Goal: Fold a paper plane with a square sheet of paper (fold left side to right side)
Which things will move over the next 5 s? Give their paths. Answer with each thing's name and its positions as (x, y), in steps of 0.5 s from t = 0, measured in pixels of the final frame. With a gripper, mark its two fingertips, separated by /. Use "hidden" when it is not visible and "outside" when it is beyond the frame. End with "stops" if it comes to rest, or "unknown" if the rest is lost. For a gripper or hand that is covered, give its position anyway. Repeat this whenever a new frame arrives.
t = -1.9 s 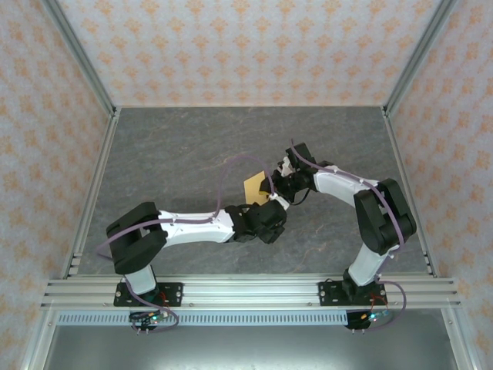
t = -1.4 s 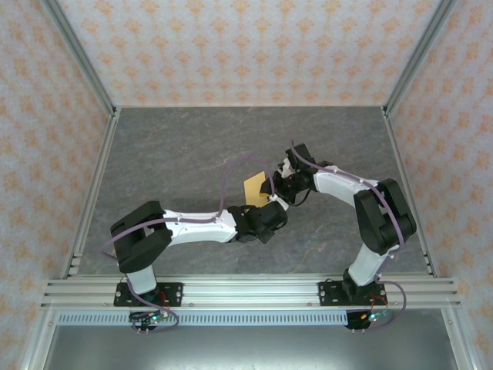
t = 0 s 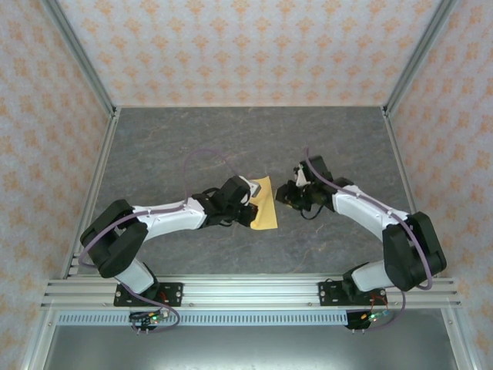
robot's right gripper: (277, 198)/(282, 201) (273, 224)/(274, 225) (274, 225)/(276, 225) (274, 225)/(276, 225) (274, 225)/(275, 226) (274, 225)/(276, 226) (274, 225)/(275, 226) (274, 225)/(275, 226) (274, 225)/(276, 226) (273, 221)/(274, 222) (261, 204)/(262, 205)

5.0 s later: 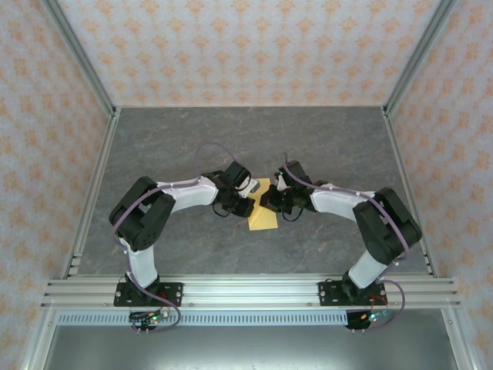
robot's left gripper: (249, 212)/(250, 212) (249, 212)/(249, 212) (249, 212)/(249, 212) (249, 211)/(249, 211) (248, 210)/(249, 211) (249, 198)/(255, 200) (261, 217)/(266, 218) (259, 222)/(263, 223) (257, 224)/(261, 225) (255, 226)/(257, 227) (246, 230)/(247, 230)

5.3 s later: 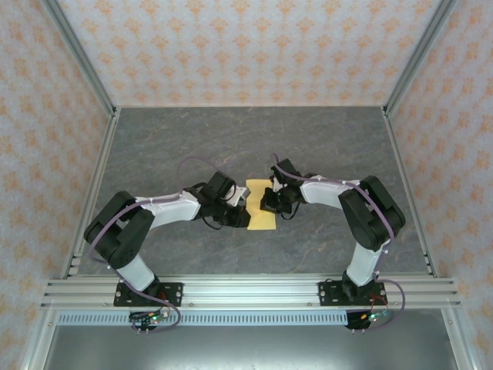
robot's left gripper: (249, 223)/(250, 224) (250, 225)/(251, 226) (250, 225)/(251, 226) (249, 225)/(250, 226) (249, 225)/(250, 225) (250, 224)/(251, 224) (250, 223)/(251, 223) (250, 222)/(251, 222) (251, 222)/(251, 222) (252, 218)/(254, 218) (262, 215)/(263, 215)
robot's right gripper: (263, 209)/(264, 210) (264, 209)/(265, 209) (259, 213)/(259, 213) (257, 216)/(257, 216) (258, 215)/(258, 215) (263, 212)/(264, 212) (272, 208)/(272, 208) (284, 204)/(284, 204) (271, 203)/(272, 203) stops

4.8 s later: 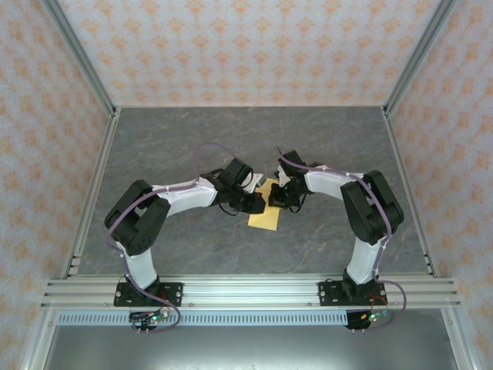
robot's left gripper: (263, 210)/(264, 210) (261, 216)/(262, 217) (259, 218)/(260, 218) (248, 226)/(249, 226) (243, 206)/(251, 207) (252, 200)/(258, 200) (254, 198)/(256, 198) (252, 197)/(254, 197) (250, 195)/(258, 195) (256, 201)/(265, 202) (258, 204)/(260, 204)
robot's right gripper: (271, 206)/(272, 206) (271, 206)/(272, 206) (271, 206)/(272, 206) (271, 206)/(273, 206) (278, 194)/(289, 199) (276, 201)/(288, 206) (271, 196)/(282, 202) (268, 200)/(278, 206) (275, 199)/(288, 204) stops

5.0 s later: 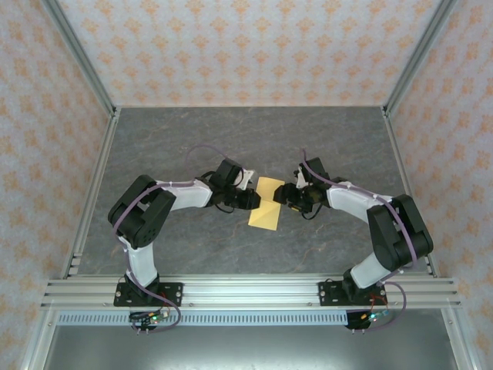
yellow paper sheet: (267, 203) (267, 203) (267, 202) (268, 179) (265, 142) (250, 124) (250, 123) (250, 133) (243, 163) (241, 183) (240, 199)
robot's left gripper: (258, 204)/(260, 204) (258, 200)/(259, 200) (253, 198)/(256, 198) (234, 184)/(244, 184) (227, 154)/(239, 148) (237, 145)/(241, 139) (238, 139)/(238, 138) (237, 147)/(237, 147) (236, 180)/(236, 180) (237, 194)/(237, 194) (242, 206)/(244, 207)
robot's right gripper: (276, 200)/(289, 205) (270, 194)/(282, 201) (266, 197)/(272, 201) (269, 189)/(270, 189) (272, 129)/(272, 129) (255, 124)/(255, 124) (254, 123)/(255, 123) (259, 132)/(264, 137) (331, 139)/(356, 150) (348, 147)/(378, 160) (347, 150)/(378, 163)

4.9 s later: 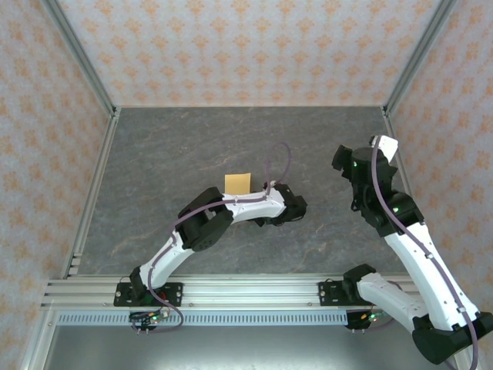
robot's left gripper: (241, 204)/(242, 204) (249, 206)/(260, 215) (221, 188)/(237, 189) (210, 202)/(223, 196) (217, 203)/(229, 196) (219, 206)/(231, 198) (221, 205)/(228, 201) (231, 204)/(236, 201) (233, 203)/(235, 202) (233, 200)/(233, 200) (233, 199)/(233, 199)
robot's right gripper: (347, 150)/(378, 162) (341, 152)/(372, 163) (302, 159)/(319, 163) (251, 176)/(252, 176) (246, 176)/(247, 177) (248, 180)/(249, 180) (248, 180)/(249, 180) (248, 180)/(249, 180) (248, 180)/(249, 180) (252, 179)/(261, 180) (243, 222)/(256, 214)

